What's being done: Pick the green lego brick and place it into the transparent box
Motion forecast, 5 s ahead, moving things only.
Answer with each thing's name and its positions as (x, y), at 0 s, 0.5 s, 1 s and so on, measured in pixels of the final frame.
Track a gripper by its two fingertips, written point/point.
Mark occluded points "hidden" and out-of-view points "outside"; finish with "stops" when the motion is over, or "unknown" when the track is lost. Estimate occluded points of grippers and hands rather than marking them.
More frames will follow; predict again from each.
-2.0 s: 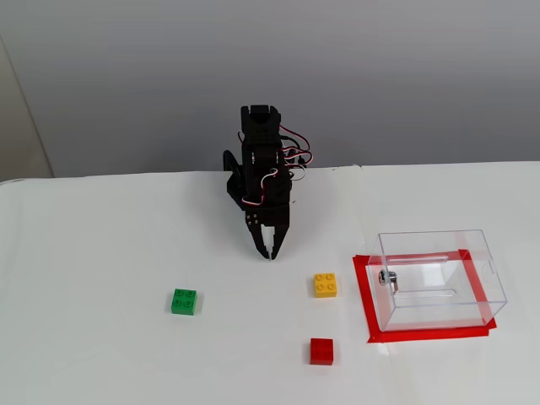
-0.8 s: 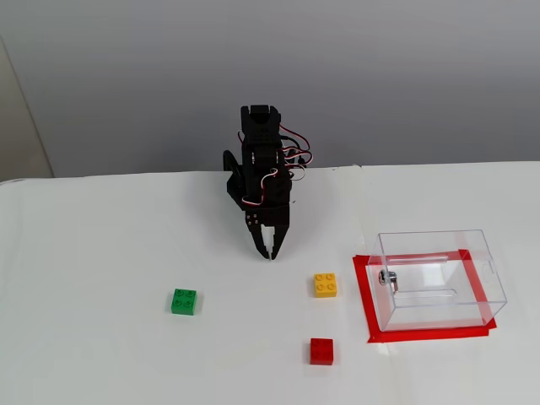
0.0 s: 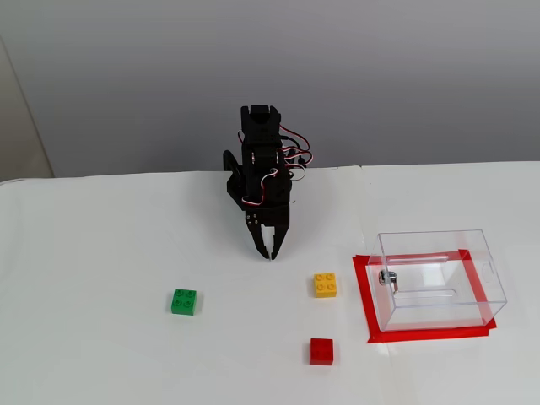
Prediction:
black robot gripper: (267, 258)/(273, 259) (267, 258)/(273, 259) (267, 258)/(273, 259) (267, 256)/(273, 257) (255, 260)/(261, 262) (231, 262)/(237, 264) (218, 266)/(224, 269) (204, 271)/(210, 273) (184, 277)/(205, 284) (161, 285)/(201, 295) (160, 291)/(202, 302)

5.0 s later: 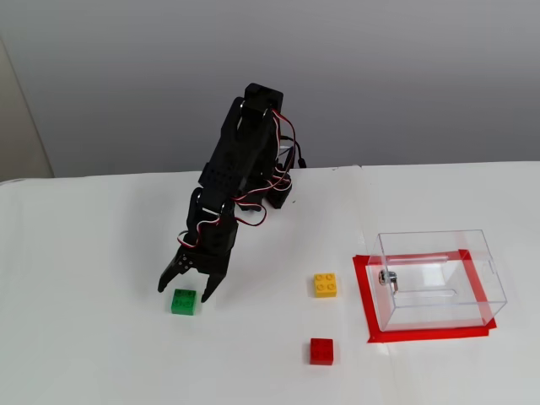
green lego brick: (184, 302) (184, 302) (184, 302) (189, 303) (191, 304) (187, 303) (188, 298) (208, 286) (248, 270) (327, 251) (408, 232)
black robot gripper: (160, 291)/(202, 302) (169, 290)/(209, 299) (168, 297)/(209, 306) (176, 299)/(207, 306) (178, 300)/(204, 305) (174, 299)/(201, 304) (176, 295)/(203, 300) (194, 283)/(222, 289) (232, 272)/(262, 273) (310, 257)/(338, 247) (392, 245)/(412, 225)

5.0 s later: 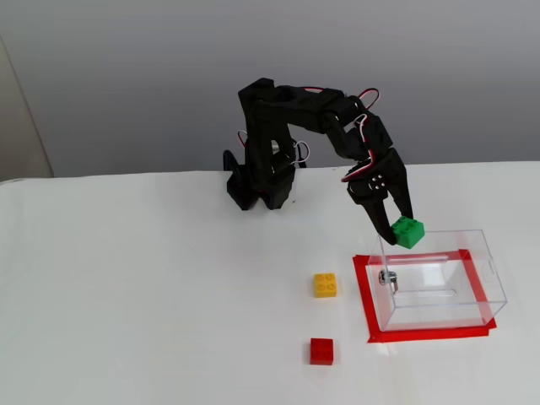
green lego brick: (408, 232) (436, 244) (430, 268) (412, 283) stops
black robot gripper: (392, 245)/(412, 225) (422, 256)/(436, 236) (430, 269)/(442, 249) (429, 263)/(439, 245) (422, 249)/(430, 239) (383, 239)/(390, 234) (323, 231)/(329, 229) (274, 229)/(280, 230) (271, 249)/(277, 251) (268, 269)/(273, 271) (267, 267)/(272, 268)

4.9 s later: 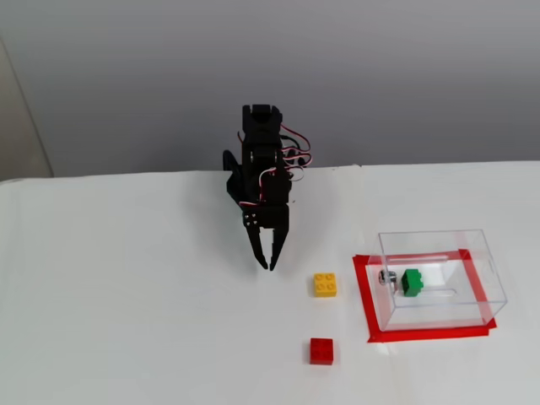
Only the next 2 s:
black robot gripper: (267, 269)/(272, 270) (268, 260)/(273, 261) stops

